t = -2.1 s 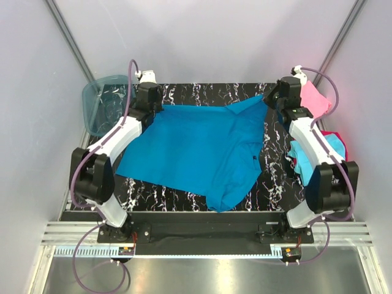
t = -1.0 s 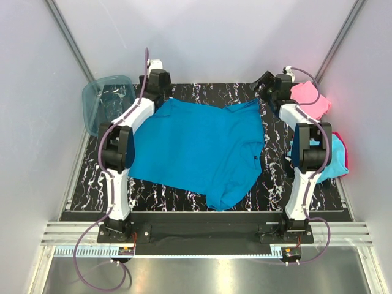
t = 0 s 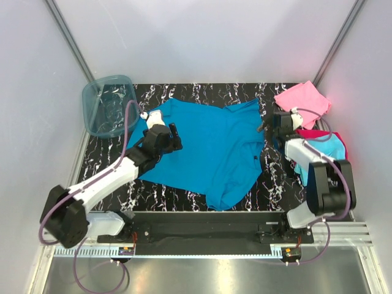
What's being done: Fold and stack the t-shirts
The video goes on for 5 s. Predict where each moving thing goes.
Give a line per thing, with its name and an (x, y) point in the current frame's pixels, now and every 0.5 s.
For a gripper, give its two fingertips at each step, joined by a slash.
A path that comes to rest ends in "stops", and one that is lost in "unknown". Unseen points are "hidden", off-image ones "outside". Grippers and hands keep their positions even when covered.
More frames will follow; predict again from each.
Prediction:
blue t-shirt: (199, 149) (199, 149) (199, 149) (199, 149) (199, 149) (199, 149) (204, 141) (207, 137) stops
robot's left gripper: (163, 142)/(179, 139) (164, 158)/(179, 155) (160, 160)/(174, 158) (159, 161)/(173, 159) (156, 162)/(170, 159) (155, 160)/(169, 158) (151, 159)/(165, 157) (152, 158)/(166, 155) (162, 157)/(177, 154) (162, 138)/(176, 133) (159, 111)/(171, 106)
robot's right gripper: (260, 130)/(273, 141) (255, 120)/(267, 131) (264, 115)/(274, 126) (256, 109)/(264, 119) (252, 111)/(254, 114) (256, 112)/(256, 112) (259, 97)/(259, 97) (253, 94)/(259, 98) (253, 80)/(264, 89) (247, 116)/(257, 122) (250, 133)/(260, 136)

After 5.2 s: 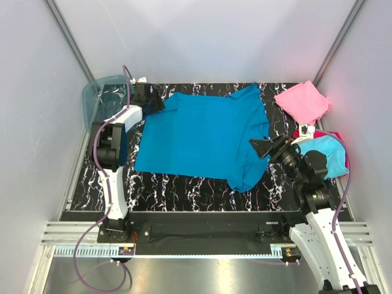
translucent teal plastic bin: (110, 106) (106, 105) (102, 104) stops
robot's left gripper: (152, 111)/(163, 106) (139, 120)/(149, 115) (132, 117)/(142, 113) (171, 105)/(181, 104) (172, 114)/(182, 114) (172, 111)/(182, 110) (166, 107)/(177, 107) (166, 107)/(177, 107) (169, 109)/(179, 109) (170, 109)/(178, 109) (172, 110)/(174, 110)
robot's right gripper: (250, 140)/(260, 141) (249, 142)/(258, 144) (248, 143)/(258, 145) (246, 141)/(256, 143) stops

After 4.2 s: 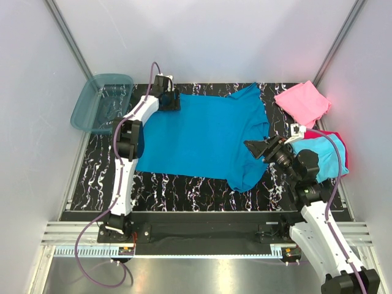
robot's left gripper: (169, 109)/(179, 109) (171, 109)/(176, 109) (170, 110)/(176, 110) (169, 110)/(178, 108) (166, 107)/(175, 105) (170, 105)/(179, 104) (170, 107)/(178, 106) (172, 108)/(175, 107) (171, 109)/(171, 109) (166, 105)/(166, 105) (156, 105)/(156, 105)

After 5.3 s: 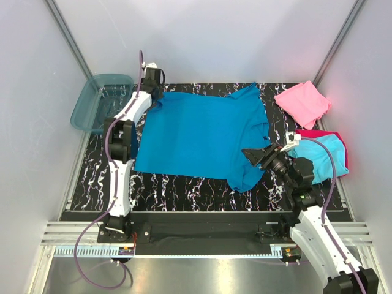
blue t-shirt: (206, 136) (206, 136) (206, 136) (206, 136) (206, 136) (206, 136) (206, 136) (206, 136) (205, 136) (202, 140) (200, 145)
robot's left gripper: (155, 96)/(155, 96) (152, 87)/(158, 86) (143, 104)/(151, 102) (153, 111)/(159, 107) (158, 163)/(164, 159) (143, 173)/(150, 168) (138, 177)/(145, 170) (148, 167)/(150, 165) (149, 170)/(149, 170) (143, 174)/(143, 174) (138, 187)/(141, 184)
robot's right gripper: (242, 150)/(249, 150) (243, 150)/(249, 150) (243, 146)/(250, 148) (242, 141)/(251, 149) (241, 149)/(251, 157) (240, 154)/(249, 161) (240, 153)/(249, 160) (241, 154)/(250, 161) (242, 153)/(250, 161) (243, 146)/(252, 155) (246, 141)/(254, 151)

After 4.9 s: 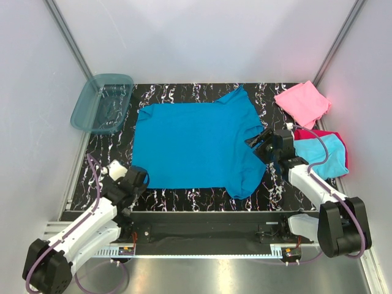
robot's left gripper: (140, 185)/(140, 184) (135, 186)/(143, 179) (140, 181)/(148, 175) (141, 179)/(149, 173) (142, 177)/(149, 171) (142, 173)/(149, 168) stops
robot's right gripper: (246, 141)/(254, 151) (249, 144)/(259, 155) (249, 174)/(259, 185) (247, 184)/(256, 196) (248, 187)/(258, 199) (244, 183)/(253, 194) (244, 180)/(250, 187) (246, 175)/(251, 181) (245, 171)/(250, 178) (245, 172)/(246, 174) (247, 170)/(253, 175)

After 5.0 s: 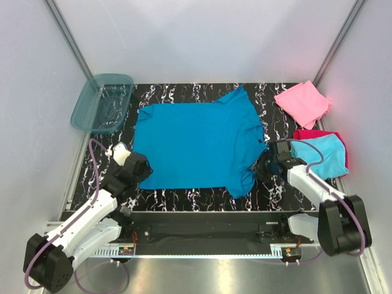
robot's left gripper: (142, 171)/(148, 166) (142, 171)/(148, 166) (142, 170)/(148, 165) (140, 167)/(147, 162) (141, 167)/(147, 162) (141, 167)/(148, 162) (141, 167)/(147, 162) (142, 166)/(149, 161) (149, 163)/(155, 158) stops
robot's right gripper: (248, 170)/(253, 175) (256, 179)/(261, 183) (252, 186)/(257, 190) (250, 182)/(255, 186) (253, 180)/(256, 183) (253, 181)/(256, 183) (255, 180)/(255, 180) (263, 177)/(263, 177) (268, 187)/(268, 187) (258, 188)/(258, 188) (259, 184)/(263, 187)

